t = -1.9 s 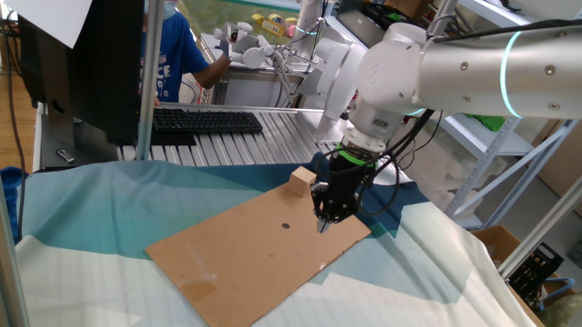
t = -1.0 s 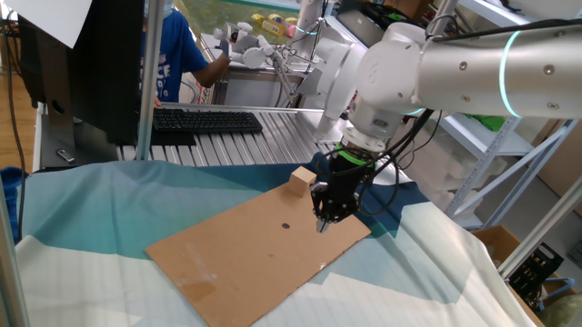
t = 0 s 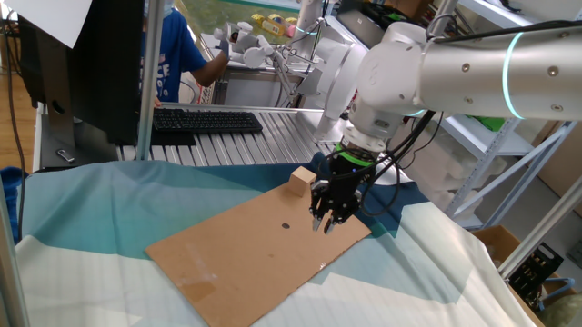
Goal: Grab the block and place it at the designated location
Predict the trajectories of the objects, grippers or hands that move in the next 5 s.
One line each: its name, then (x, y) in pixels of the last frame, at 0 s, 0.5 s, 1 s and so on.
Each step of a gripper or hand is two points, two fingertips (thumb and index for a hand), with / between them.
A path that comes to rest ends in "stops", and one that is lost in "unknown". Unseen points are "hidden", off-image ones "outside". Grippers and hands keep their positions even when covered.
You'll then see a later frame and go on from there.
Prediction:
black robot gripper: (315, 231)/(326, 233) (317, 231)/(323, 232) (318, 231)/(321, 232) (318, 231)/(321, 232) (318, 227)/(321, 227) (318, 219)/(321, 220) (318, 211)/(320, 211) (314, 199)/(317, 200) (310, 193)/(313, 194) stops
human hand (gloved) on the right: (226, 39)/(228, 28) (226, 39)/(228, 28) (226, 39)/(228, 28) (226, 38)/(228, 27) (227, 36)/(228, 25) (227, 32)/(228, 21) (227, 28)/(228, 18) (225, 24)/(228, 14) (223, 22)/(225, 12) stops

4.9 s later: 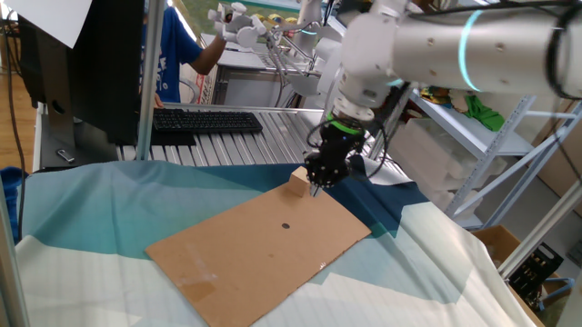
black robot gripper: (311, 195)/(314, 196) (311, 195)/(314, 196) (310, 194)/(314, 196) (310, 193)/(314, 195) (309, 193)/(311, 194) (301, 187)/(304, 188) (301, 188)/(304, 189) (302, 190)/(305, 191) stops
human hand (gloved) on the right: (219, 19)/(222, 9) (221, 30)/(223, 20) (222, 41)/(225, 30) (224, 52)/(226, 41) (222, 50)/(226, 40) (218, 48)/(222, 38) (219, 46)/(223, 36) (220, 44)/(223, 34) (221, 42)/(224, 32) stops

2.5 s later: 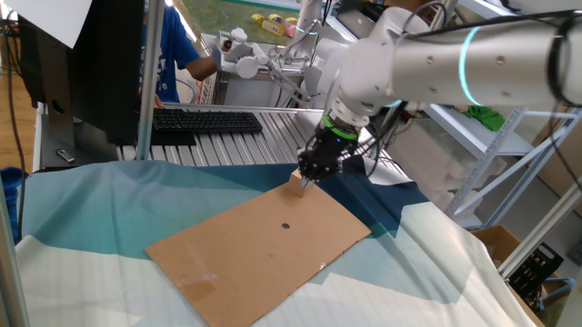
black robot gripper: (301, 187)/(304, 188) (301, 188)/(304, 189) (302, 190)/(305, 191) (302, 191)/(305, 192) (303, 192)/(306, 193) (303, 194)/(306, 195) (304, 195)/(307, 196) (304, 196)/(307, 197) stops
human hand (gloved) on the right: (218, 48)/(222, 38) (219, 46)/(223, 36) (220, 44)/(223, 34) (221, 42)/(224, 32) (221, 40)/(225, 30) (222, 38)/(225, 28) (223, 36)/(226, 26) (224, 35)/(227, 25) (224, 33)/(228, 23) stops

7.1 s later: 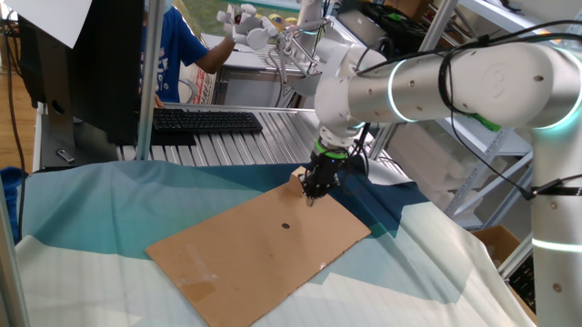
black robot gripper: (307, 205)/(311, 206) (307, 196)/(310, 197) (306, 186)/(309, 187) (306, 176)/(309, 177) (305, 157)/(308, 158) (305, 143)/(307, 144) (305, 142)/(307, 143) (305, 144)/(307, 144) stops

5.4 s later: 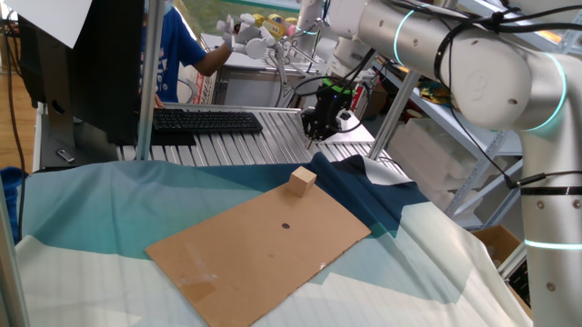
human hand (gloved) on the right: (228, 31)/(230, 20) (229, 33)/(231, 22) (230, 35)/(232, 24) (236, 44)/(239, 33) (236, 44)/(237, 33) stops

